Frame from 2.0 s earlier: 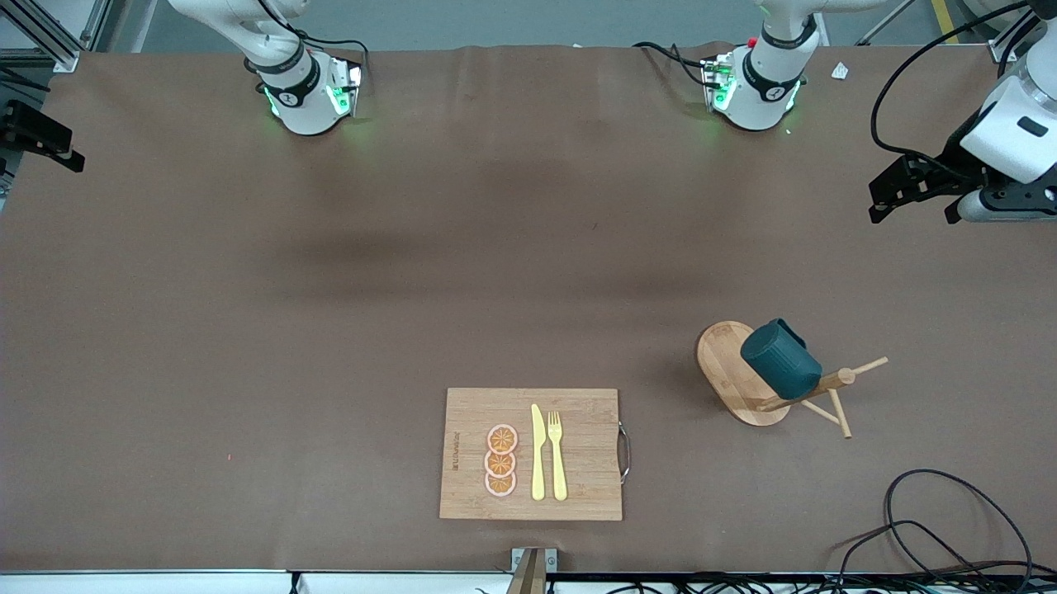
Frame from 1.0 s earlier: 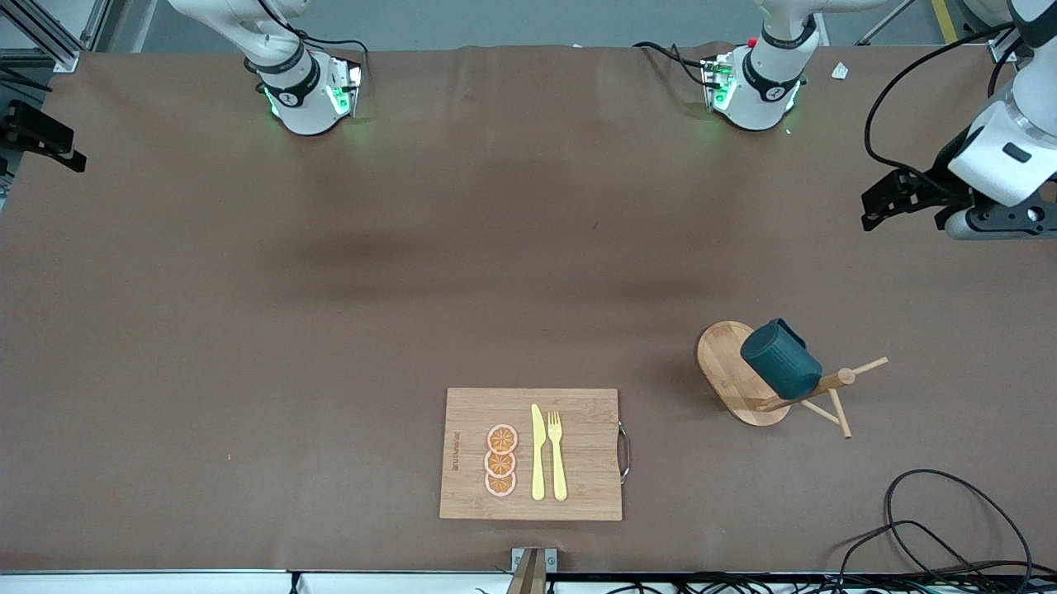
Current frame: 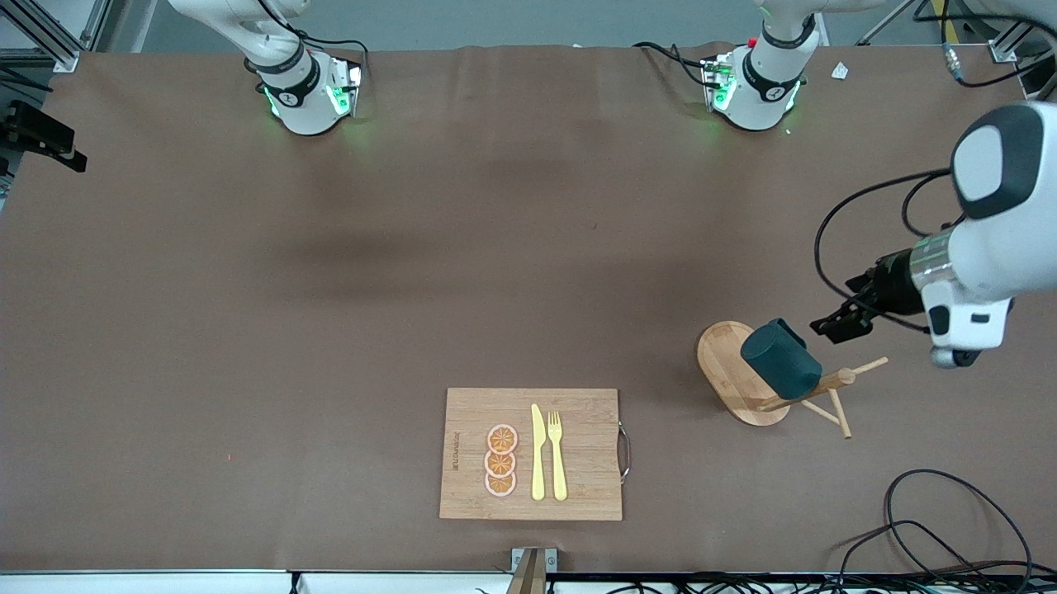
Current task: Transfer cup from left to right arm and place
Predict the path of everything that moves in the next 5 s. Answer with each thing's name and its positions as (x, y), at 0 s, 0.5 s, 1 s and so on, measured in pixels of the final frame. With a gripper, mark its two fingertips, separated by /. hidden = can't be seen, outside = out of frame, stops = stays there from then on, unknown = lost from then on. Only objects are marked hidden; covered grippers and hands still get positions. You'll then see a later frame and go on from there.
dark teal cup: (781, 358) (781, 358) (781, 358) (781, 358) (773, 352) (758, 343) (737, 331) (682, 305) (614, 279) (539, 248) (492, 227)
robot's left gripper: (815, 329)/(847, 290) (793, 363)/(818, 322) (781, 376)/(803, 334) (774, 380)/(795, 339) (774, 379)/(792, 343) (768, 380)/(786, 342) (733, 352)/(751, 313) (678, 326)/(701, 288) (598, 295)/(630, 264) (506, 246)/(547, 225) (467, 224)/(511, 214)
robot's right gripper: (9, 169)/(83, 166) (9, 169)/(83, 166) (9, 168)/(83, 165) (9, 168)/(82, 165) (6, 167)/(80, 164) (6, 167)/(80, 164) (6, 167)/(80, 164) (7, 170)/(79, 168) (23, 207)/(90, 207) (32, 258)/(95, 260) (51, 307)/(111, 310)

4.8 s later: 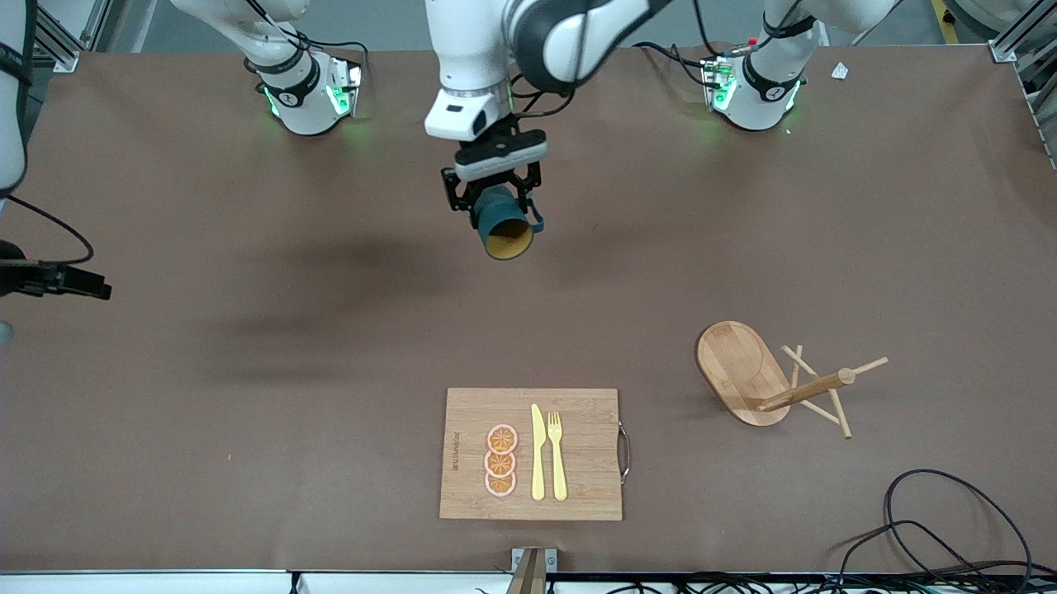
dark teal cup: (504, 224) (472, 232) (442, 242) (441, 266) (450, 275) stops
robot's left gripper: (477, 225)/(520, 212) (449, 230)/(493, 225) (423, 236)/(465, 237) (425, 262)/(462, 269) (434, 272)/(468, 281) (436, 269)/(470, 277) (446, 258)/(485, 262) (453, 257)/(494, 254) (458, 251)/(503, 245) (507, 270)/(559, 266) (568, 305)/(624, 306)
robot's right gripper: (44, 291)/(106, 293) (58, 323)/(116, 329) (91, 325)/(142, 341) (123, 325)/(168, 348) (168, 319)/(207, 351) (214, 311)/(245, 350) (261, 305)/(285, 349) (309, 295)/(326, 342) (340, 279)/(350, 326) (366, 263)/(367, 311) (427, 244)/(421, 289)

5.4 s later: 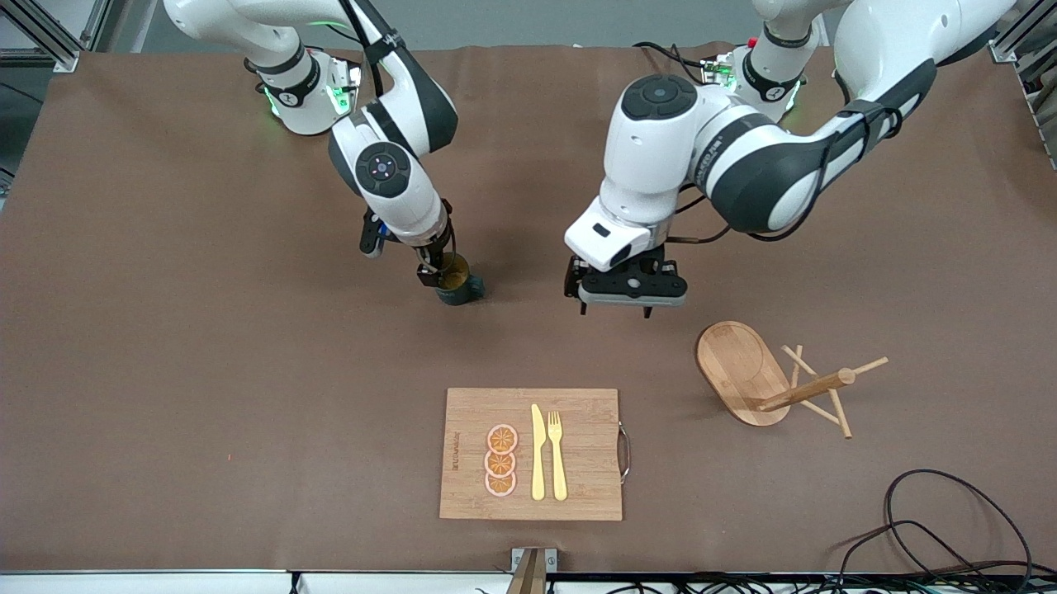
dark teal cup: (453, 277) (453, 277) (453, 277) (431, 279) (380, 283) (328, 287) (285, 293) (254, 301) (223, 310) (235, 312) (237, 313)
robot's left gripper: (586, 310)/(645, 313) (643, 325)/(703, 333) (697, 322)/(760, 333) (810, 298)/(879, 311) (878, 262)/(951, 271) (905, 234)/(981, 242) stops
robot's right gripper: (448, 232)/(441, 275) (453, 229)/(446, 268) (453, 245)/(448, 268) (455, 258)/(455, 260) (416, 267)/(417, 268) (335, 281)/(337, 281) (234, 300)/(236, 299) (201, 314)/(202, 312) (201, 325)/(201, 323) (219, 328)/(220, 326) (220, 333)/(226, 318)

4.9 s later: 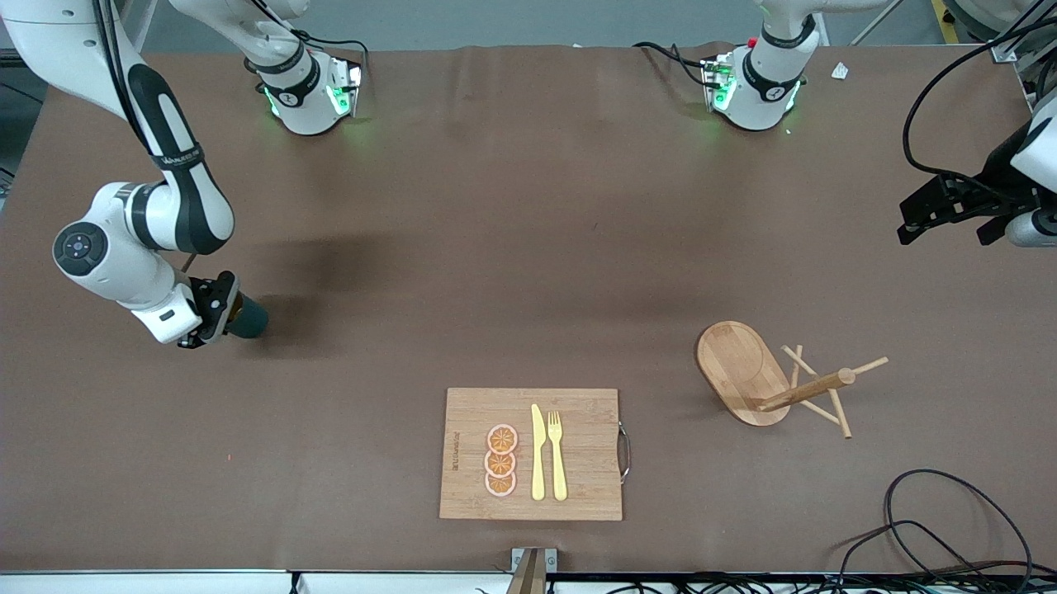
robot's right gripper: (221, 332)/(224, 323) (201, 333)/(220, 294) (163, 311)/(202, 275) (124, 289)/(182, 272) (75, 264)/(138, 266) (36, 263)/(103, 266) (53, 255)/(117, 257) (41, 217)/(107, 218) (24, 178)/(93, 180) (19, 171)/(89, 174) (4, 171)/(76, 173)

